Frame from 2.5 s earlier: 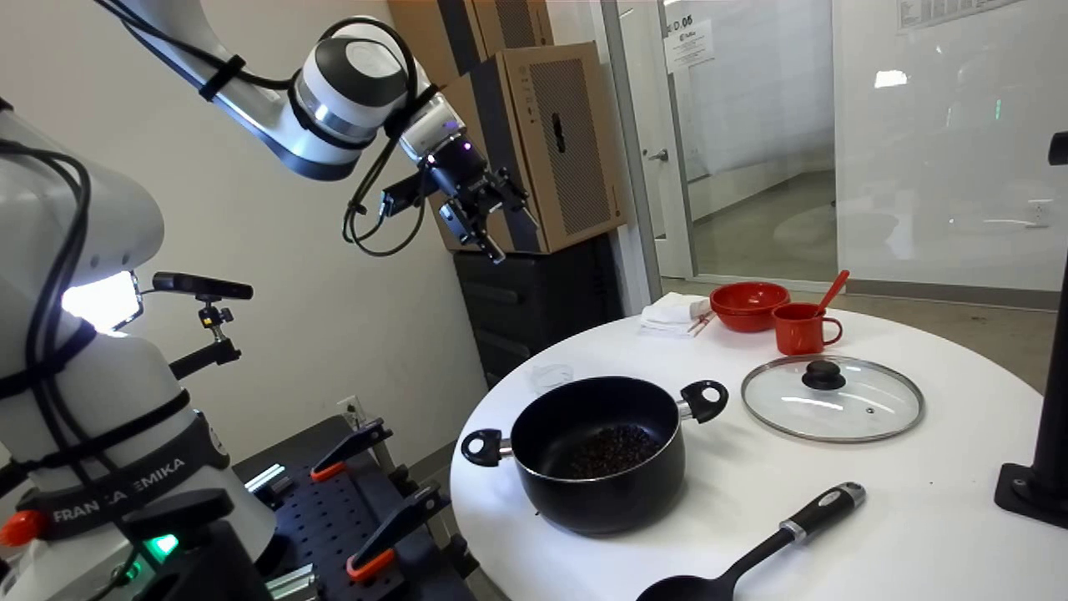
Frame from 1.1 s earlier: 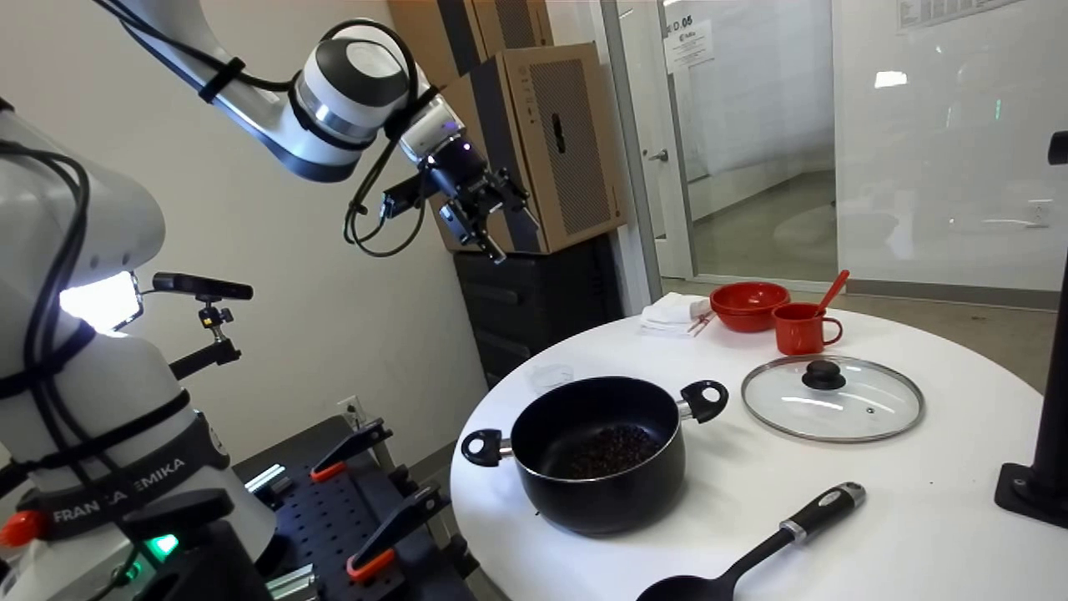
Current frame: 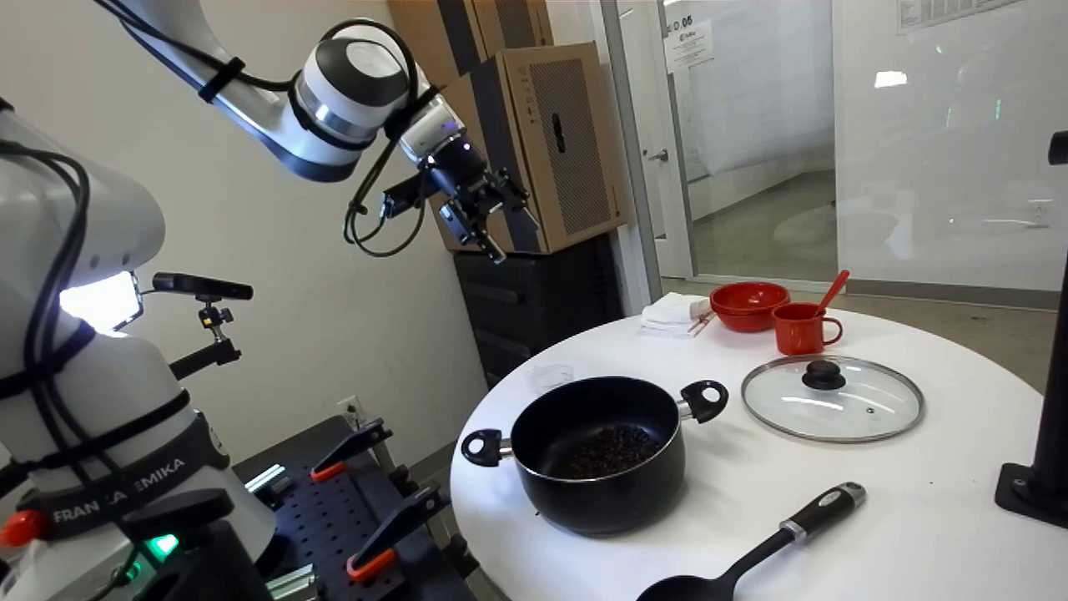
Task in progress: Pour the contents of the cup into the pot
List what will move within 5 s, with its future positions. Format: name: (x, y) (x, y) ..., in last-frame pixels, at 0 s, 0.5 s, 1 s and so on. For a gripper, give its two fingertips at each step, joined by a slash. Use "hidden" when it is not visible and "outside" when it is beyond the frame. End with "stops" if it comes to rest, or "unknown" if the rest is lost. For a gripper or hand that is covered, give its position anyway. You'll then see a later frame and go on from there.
gripper: (506, 257)/(536, 230) (506, 257)/(536, 230) (506, 257)/(536, 230) (507, 257)/(541, 226) (511, 252)/(551, 215) (510, 256)/(550, 219) (511, 269)/(550, 235) (520, 281)/(558, 250) (518, 320)/(557, 297) (525, 330)/(565, 309) (527, 334)/(565, 311)

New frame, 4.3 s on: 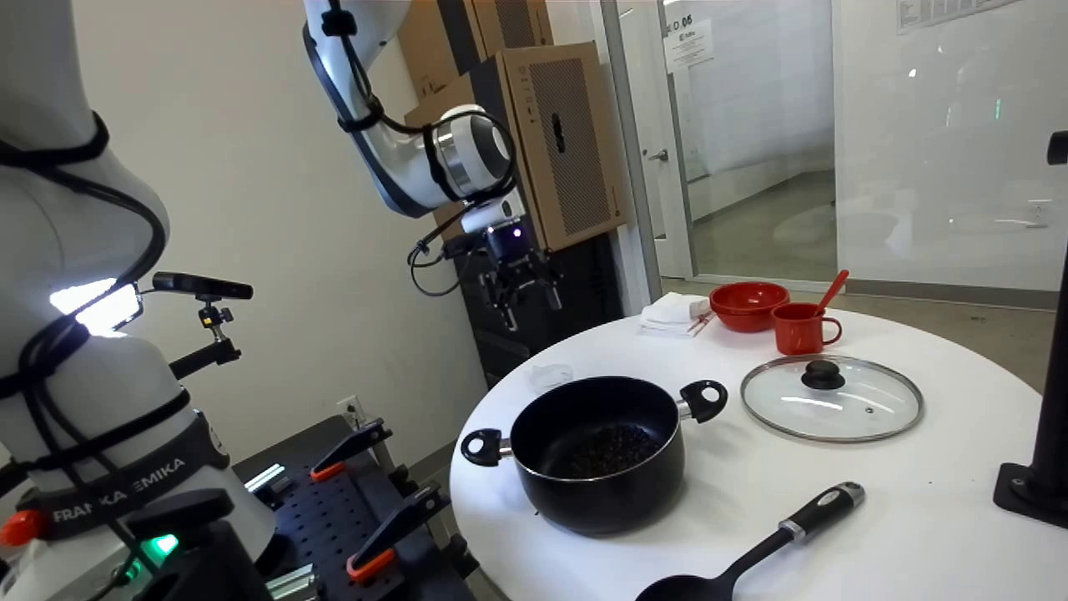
clear plastic measuring cup: (552, 391) (552, 391) (552, 391) (552, 391) (552, 391) (552, 391) (553, 391) (555, 389) (557, 355) (543, 314) (524, 299)
gripper: (519, 327)/(558, 307) (531, 331)/(570, 309) (518, 339)/(554, 317) (520, 347)/(553, 326) (523, 366)/(554, 345) (526, 371)/(555, 351) (534, 378)/(551, 366) (536, 376)/(544, 370) (537, 348)/(545, 343) (526, 298)/(534, 292) (500, 286)/(509, 280)

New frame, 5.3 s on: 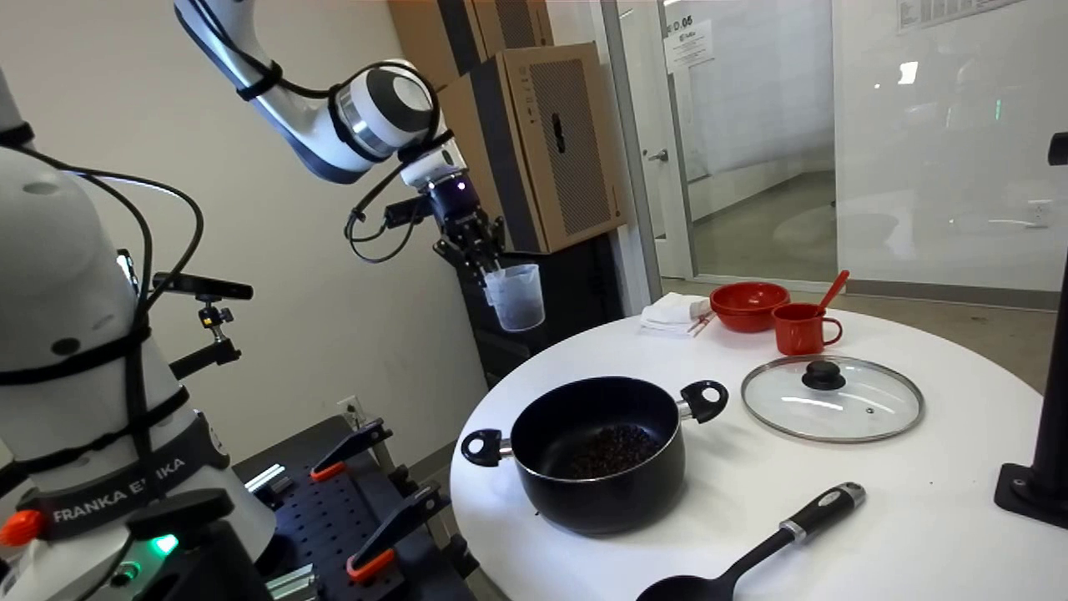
clear plastic measuring cup: (516, 297) (506, 318) (508, 324) (532, 323) (538, 328) (539, 326) (526, 326) (478, 283) (471, 243) (494, 247) (505, 243)
gripper: (493, 286)/(504, 280) (480, 298)/(491, 292) (485, 296)/(498, 291) (515, 291)/(529, 287) (525, 297)/(539, 295) (533, 290)/(547, 291) (520, 295)/(534, 295) (475, 243)/(488, 245) (482, 202)/(495, 206) (510, 210)/(522, 215) (522, 204)/(533, 210)

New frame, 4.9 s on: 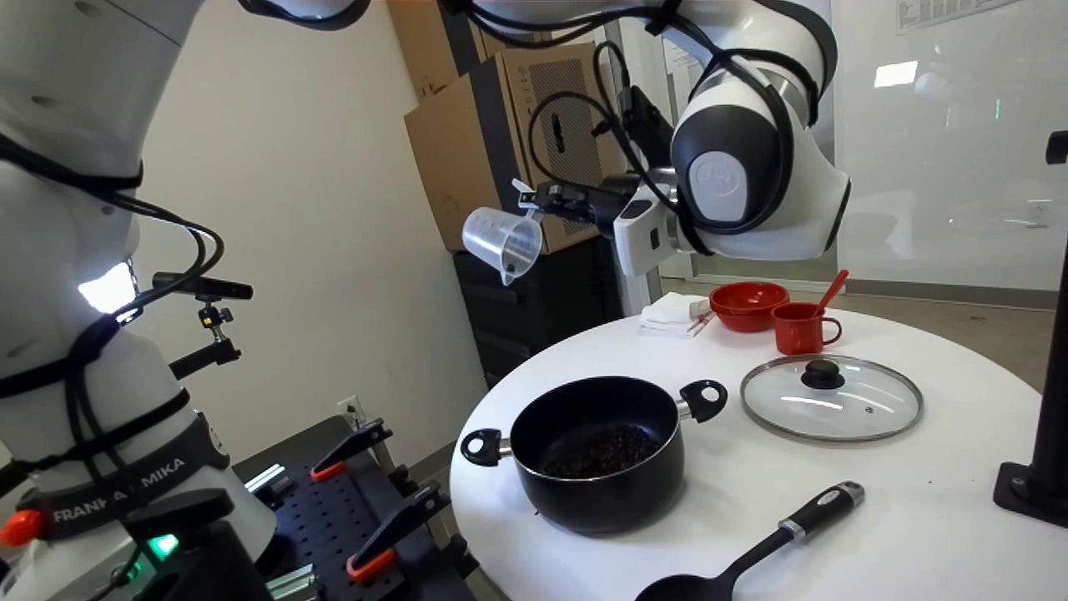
clear plastic measuring cup: (502, 242) (512, 247) (509, 283) (506, 321) (510, 351) (534, 357) (558, 363) (567, 368) stops
gripper: (519, 205)/(530, 210) (529, 209)/(540, 216) (512, 226)/(522, 231) (489, 280)/(499, 282) (494, 331)/(503, 330) (515, 357)/(522, 351) (535, 367)/(539, 359) (538, 367)/(538, 358) (537, 378)/(539, 367) (522, 396)/(529, 370) (479, 379)/(498, 357)

